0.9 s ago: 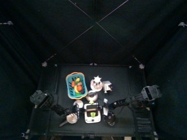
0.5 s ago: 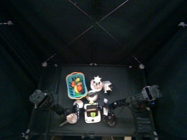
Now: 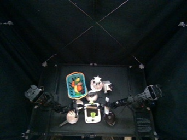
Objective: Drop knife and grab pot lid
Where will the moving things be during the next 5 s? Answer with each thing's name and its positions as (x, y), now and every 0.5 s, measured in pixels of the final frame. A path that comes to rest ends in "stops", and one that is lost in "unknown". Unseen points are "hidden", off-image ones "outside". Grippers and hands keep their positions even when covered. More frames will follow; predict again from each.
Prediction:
toy cleaver with black handle: (95, 108) (99, 103) (108, 99) stops
robot's left gripper: (83, 109) (82, 105) (79, 101) stops
robot's right gripper: (99, 107) (104, 103) (113, 100) (114, 101) (115, 100) (112, 107) (110, 117) (111, 118) (111, 118) (109, 117) (109, 115)

